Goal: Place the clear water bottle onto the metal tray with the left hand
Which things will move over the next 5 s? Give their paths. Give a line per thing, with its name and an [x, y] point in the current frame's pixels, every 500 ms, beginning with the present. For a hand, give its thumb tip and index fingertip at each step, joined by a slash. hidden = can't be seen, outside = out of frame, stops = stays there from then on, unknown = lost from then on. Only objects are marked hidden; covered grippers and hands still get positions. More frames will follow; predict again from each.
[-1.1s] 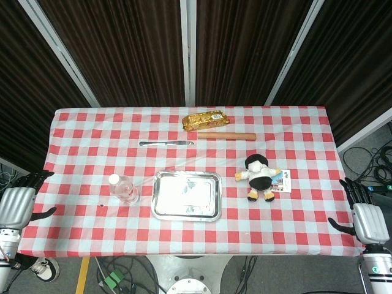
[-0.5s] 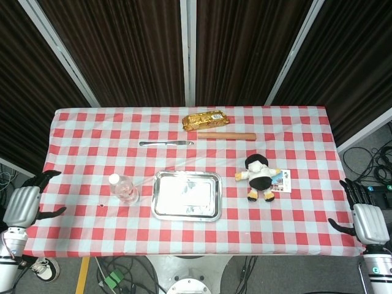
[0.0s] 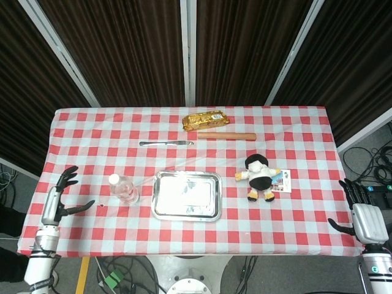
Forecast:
clear water bottle: [124, 189] [124, 189] [125, 189] [123, 190] [122, 172] [123, 152] [126, 155] [126, 157] [119, 149] [126, 159] [150, 177]
left hand: [94, 201]/[78, 167] [114, 199]/[101, 165] [133, 198]/[123, 164] [136, 195]/[129, 172] [135, 175]/[130, 160] [138, 157]/[132, 140] [140, 160]/[135, 143] [140, 161]/[135, 145] [134, 153]/[127, 137] [141, 164]/[135, 147] [164, 183]/[160, 164]
right hand: [328, 219]/[339, 181] [330, 218]/[341, 180] [332, 216]/[344, 179] stops

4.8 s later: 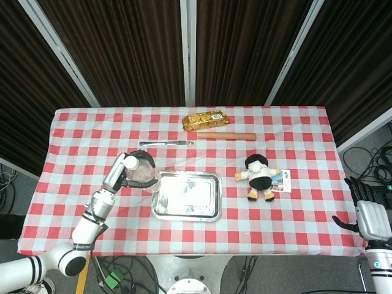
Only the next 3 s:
clear water bottle: [143, 173] [161, 182] [174, 190] [176, 193] stops
left hand: [157, 181]/[153, 161] [175, 187]/[170, 168] [186, 194]/[182, 176] [187, 199]/[185, 167] [184, 192]/[183, 152] [148, 140]/[137, 101] [83, 166]/[73, 132]

